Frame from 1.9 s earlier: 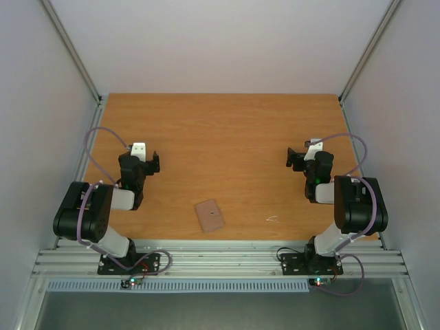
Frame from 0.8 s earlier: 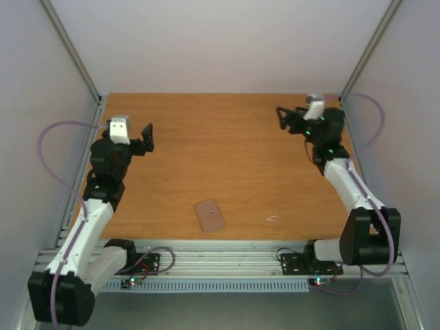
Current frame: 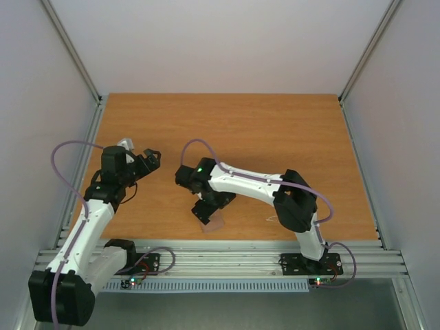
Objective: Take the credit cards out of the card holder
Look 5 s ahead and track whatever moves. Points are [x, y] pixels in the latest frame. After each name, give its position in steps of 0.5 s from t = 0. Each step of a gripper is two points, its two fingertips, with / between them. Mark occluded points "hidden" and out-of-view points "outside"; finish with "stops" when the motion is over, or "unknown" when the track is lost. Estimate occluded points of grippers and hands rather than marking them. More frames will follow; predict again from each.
pink card holder: [209, 215] [210, 215] [210, 215] [212, 198] [207, 186] [205, 186] [201, 185] [188, 164] [186, 157] [188, 155] [189, 153]
robot's left gripper: [140, 165]/[159, 153] [145, 166]/[163, 154] [146, 167]/[164, 156] [168, 172]/[183, 165] [181, 181]/[193, 174] [187, 181]/[197, 175] [191, 175]/[191, 175] [179, 154]/[180, 154] [173, 147]/[174, 147] [176, 146]/[176, 145] [177, 145]/[178, 145]
robot's right gripper: [211, 223]/[224, 201] [209, 228]/[223, 207] [208, 227]/[221, 214] [214, 204]/[225, 199] [205, 186]/[216, 184] [202, 186]/[210, 185] [207, 189]/[215, 188] [225, 166]/[236, 160] [193, 157]/[201, 148] [190, 157]/[196, 149] [192, 157]/[195, 152]

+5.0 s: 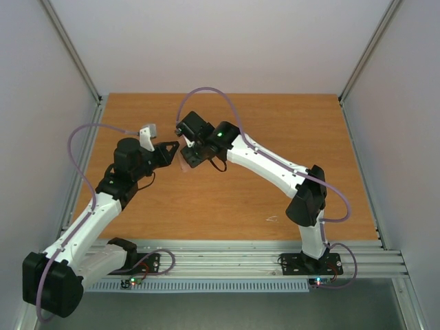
pink card holder: [189, 153] [191, 153] [197, 155] [202, 158] [204, 160] [205, 161] [206, 157] [223, 144] [204, 147] [201, 149] [201, 151]
robot's left gripper: [177, 144]/[177, 144] [177, 143]/[177, 143] [180, 145]/[180, 145] [190, 147]/[190, 147] [192, 147]/[193, 147] [193, 147]/[194, 148] [191, 142]/[192, 143] [174, 144]/[188, 146] [181, 151]/[201, 159] [173, 148]/[190, 152] [185, 152]/[192, 155]
robot's right gripper: [192, 154]/[194, 152] [196, 151]/[196, 151] [215, 153]/[217, 151] [214, 144]/[222, 136] [217, 151]/[220, 141] [210, 159]/[212, 143] [202, 156]/[202, 156] [226, 142]/[227, 141] [213, 145]/[213, 144] [208, 149]/[209, 148] [212, 152]/[212, 151]

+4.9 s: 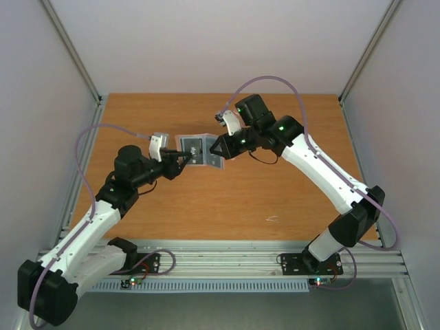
pink card holder: [201, 151] [201, 156] [195, 147] [195, 144] [196, 143] [198, 144] [200, 145] [199, 145] [181, 146] [176, 148] [175, 150]
black VIP card: [193, 151] [196, 157] [190, 149] [192, 146] [195, 145] [195, 146] [202, 147] [219, 146] [240, 164] [251, 179] [251, 183]
black VIP card: [214, 152] [215, 157] [207, 145] [207, 139] [211, 137] [214, 140] [215, 141] [213, 142] [190, 143] [183, 146] [183, 148]
robot's left gripper: [183, 152]/[190, 154] [194, 157]/[195, 159] [189, 152]/[190, 152] [191, 149]/[192, 150] [194, 147]/[194, 148] [194, 148]/[195, 149] [194, 148]/[196, 150] [194, 148]/[195, 149] [175, 148]/[176, 148] [172, 152]/[174, 153] [172, 154]/[173, 154]
robot's right gripper: [211, 151]/[212, 151] [212, 156]/[213, 155] [224, 147]/[229, 138] [201, 152]/[203, 147] [205, 148]/[206, 146] [205, 147]/[205, 147] [211, 147]/[211, 147] [227, 146]/[227, 146] [248, 160]/[248, 160] [255, 179]/[255, 179] [254, 178]/[254, 178]

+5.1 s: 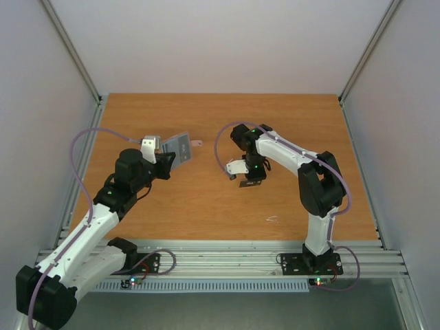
pink card holder: [175, 151] [175, 151] [175, 151] [176, 151] [184, 141] [191, 145] [195, 146] [201, 145] stops
black VIP card: [183, 148] [183, 149] [183, 149] [184, 149] [196, 137] [204, 142] [201, 145] [196, 148] stops
robot's left gripper: [172, 154]/[173, 154] [172, 155]/[173, 155] [172, 155]/[173, 155] [172, 155]/[174, 155] [180, 145]/[181, 145] [186, 149]/[187, 150] [180, 146]/[184, 150] [178, 145]/[183, 150] [180, 145]/[186, 151] [181, 146]/[188, 155] [183, 148]/[186, 151]
robot's right gripper: [253, 179]/[253, 179] [254, 176]/[254, 176] [256, 175]/[256, 174] [253, 162]/[252, 155] [219, 130]/[225, 112] [203, 150]/[208, 135] [213, 142]/[213, 141] [214, 145]/[215, 145] stops

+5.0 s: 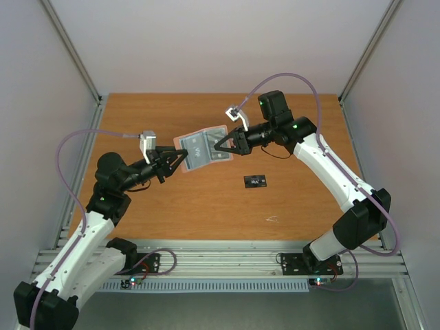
pink card holder: [203, 148] [198, 148] [194, 151] [189, 149] [183, 148] [191, 148] [194, 148] [196, 150] [197, 150] [199, 151] [195, 151]
black VIP card: [197, 151] [197, 151] [192, 155] [184, 154] [179, 153] [188, 154] [189, 155] [195, 153] [200, 153] [206, 153] [220, 146]
robot's right gripper: [216, 148]/[216, 147] [211, 149]/[211, 148] [207, 150]/[207, 150] [214, 145]/[215, 141] [204, 153]/[205, 146] [197, 152]/[197, 148] [196, 150]/[196, 150] [204, 149]/[204, 149] [209, 149]/[209, 149] [215, 148]/[215, 148] [226, 143]/[226, 143]

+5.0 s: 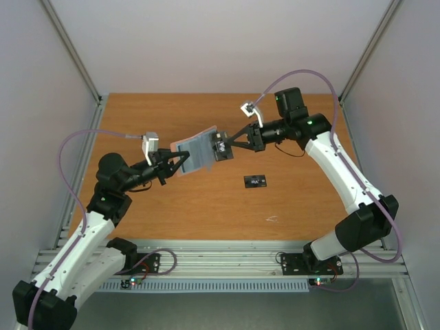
pink card holder: [195, 151] [183, 148] [183, 149] [183, 149] [182, 149] [182, 149] [183, 150] [186, 151] [193, 151] [200, 155] [205, 155]
black VIP card: [221, 146] [250, 165] [262, 186] [258, 187] stops
robot's left gripper: [187, 152]/[188, 153] [175, 150]/[176, 150] [174, 152]/[175, 152] [174, 152]/[175, 152] [173, 152]/[175, 153] [173, 152]/[175, 153] [173, 153]/[175, 153] [176, 153]/[178, 154] [184, 153]/[185, 154] [186, 155]/[187, 156] [181, 149]/[186, 154]
robot's right gripper: [229, 142]/[229, 142] [256, 164]/[256, 164] [261, 183]/[261, 183] [258, 186]/[258, 186] [256, 184]/[256, 184] [255, 181]/[255, 181] [256, 175]/[252, 169] [239, 127]/[247, 108] [205, 146]/[214, 127] [205, 148]/[205, 147] [215, 146]/[215, 145]

